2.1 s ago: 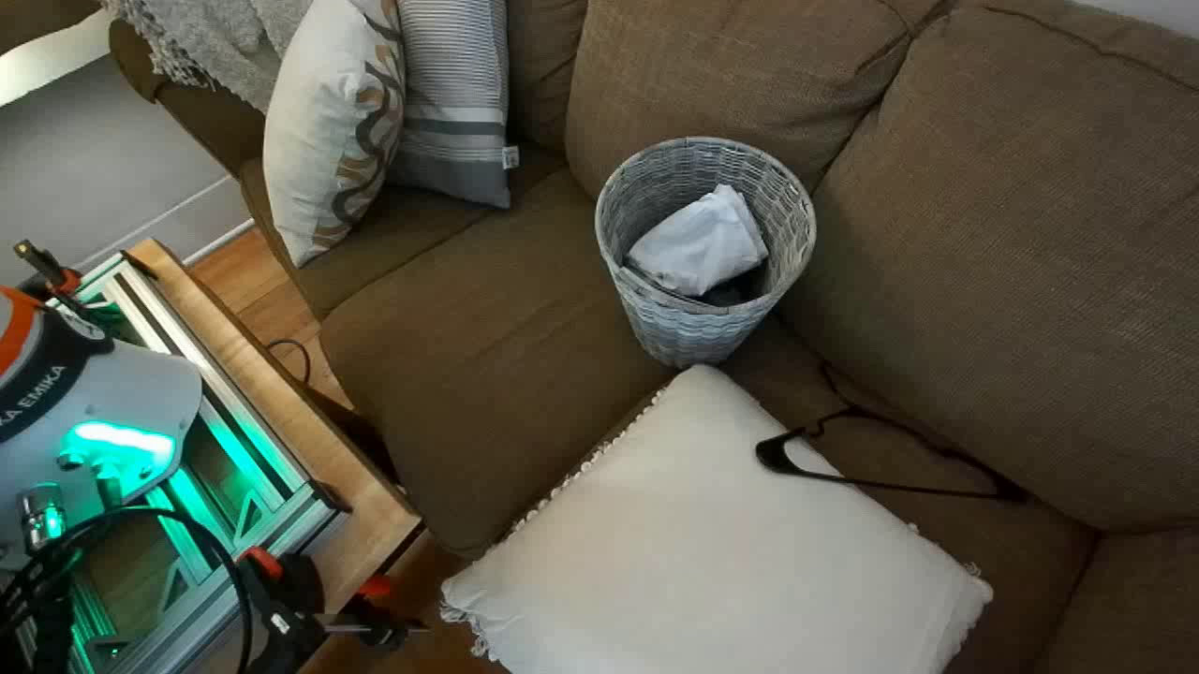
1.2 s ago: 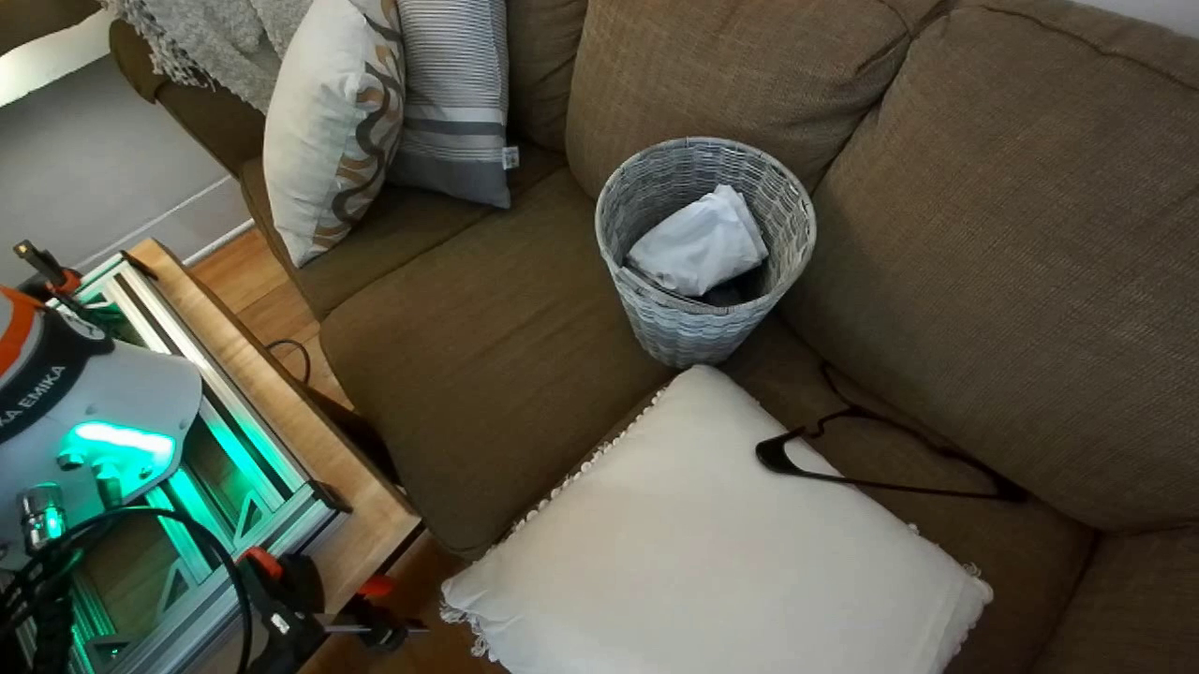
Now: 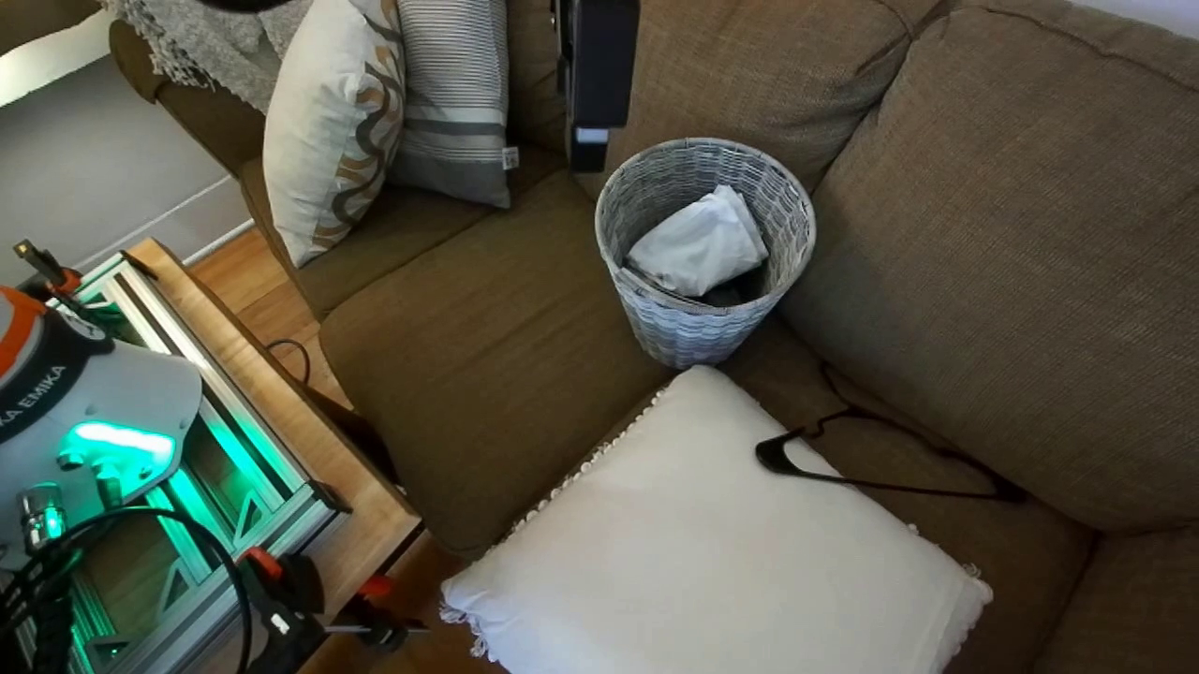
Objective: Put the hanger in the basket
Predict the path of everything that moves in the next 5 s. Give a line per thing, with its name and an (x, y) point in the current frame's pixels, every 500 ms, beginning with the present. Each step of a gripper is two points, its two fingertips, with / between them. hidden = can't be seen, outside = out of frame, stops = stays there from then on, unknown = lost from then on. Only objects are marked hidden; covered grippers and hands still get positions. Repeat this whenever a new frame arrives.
gripper: (588, 171)/(573, 99) (605, 205)/(594, 134) (763, 351)/(760, 280) (852, 392)/(850, 327) (816, 425)/(815, 364) (811, 526)/(814, 456) (806, 513)/(810, 444) (798, 483)/(802, 418) (786, 490)/(794, 431) (788, 512)/(803, 453) (775, 509)/(783, 470)

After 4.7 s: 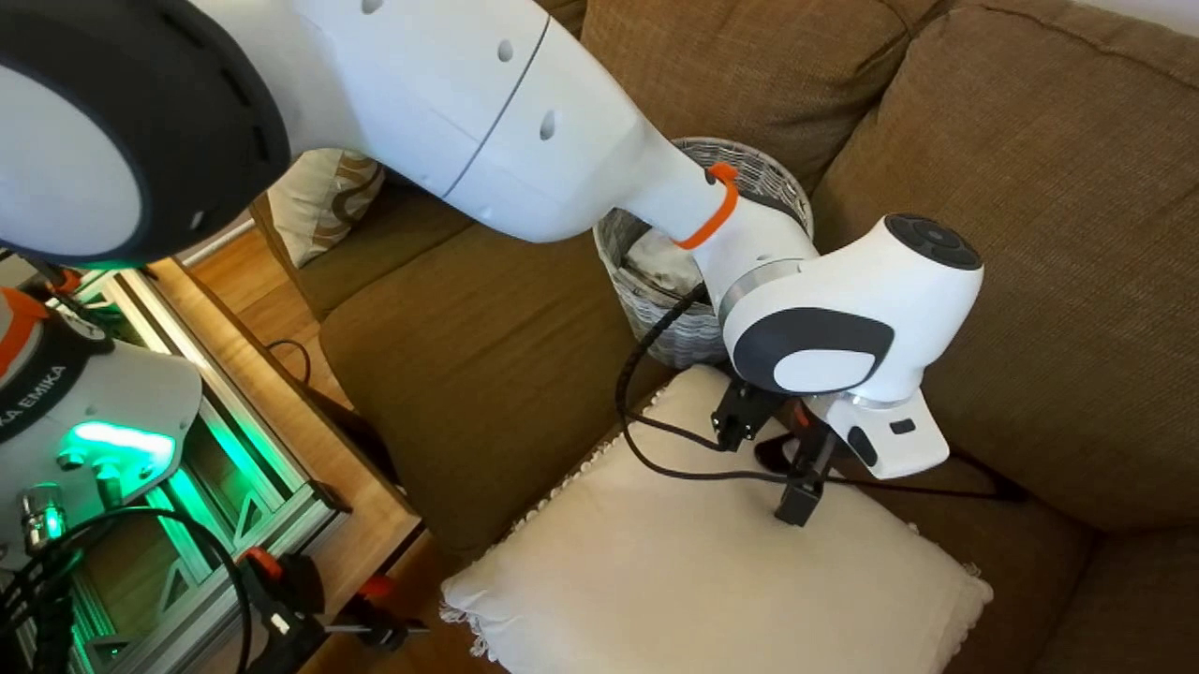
black clothes hanger: (881, 449) (877, 451) (887, 445) (888, 448) (830, 415) (778, 387) (793, 396) (835, 411) (846, 309) (834, 157) (695, 125)
gripper: (785, 522)/(802, 467) (778, 494)/(781, 470) (805, 469)/(804, 464) (822, 480)/(822, 474) (753, 434)/(754, 429) (654, 391)/(655, 387) (655, 403)/(657, 399) (701, 411)/(704, 405) (696, 208)/(698, 200) (660, 114)/(660, 105) (558, 82)/(556, 75)

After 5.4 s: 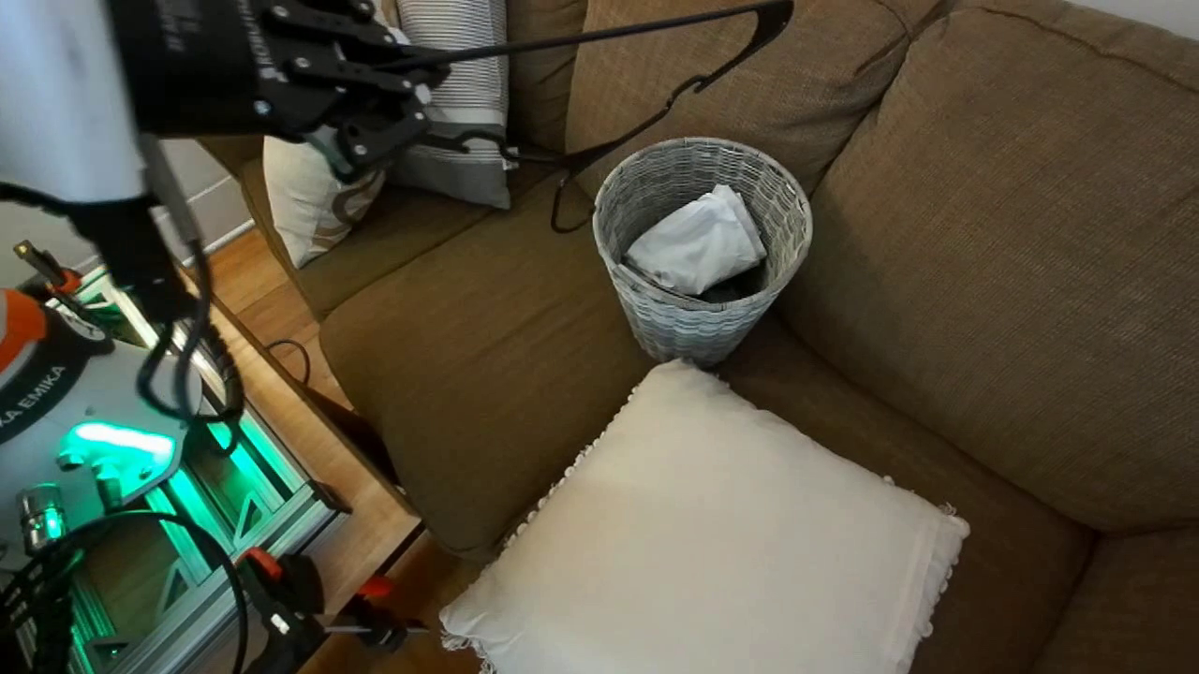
black clothes hanger: (585, 99) (569, 154) (536, 166) (509, 109) (474, 119) (478, 132) (515, 115) (555, 141) (598, 194) (614, 219) (611, 222)
gripper: (448, 82)/(444, 74) (365, 124)/(361, 114) (380, 147)/(377, 139) (346, 68)/(342, 59) (356, 15)/(352, 6) (370, 46)/(367, 38) (405, 3)/outside (436, 29)/(435, 19) (493, 143)/(495, 135) (550, 146)/(553, 139) (537, 195)/(572, 153)

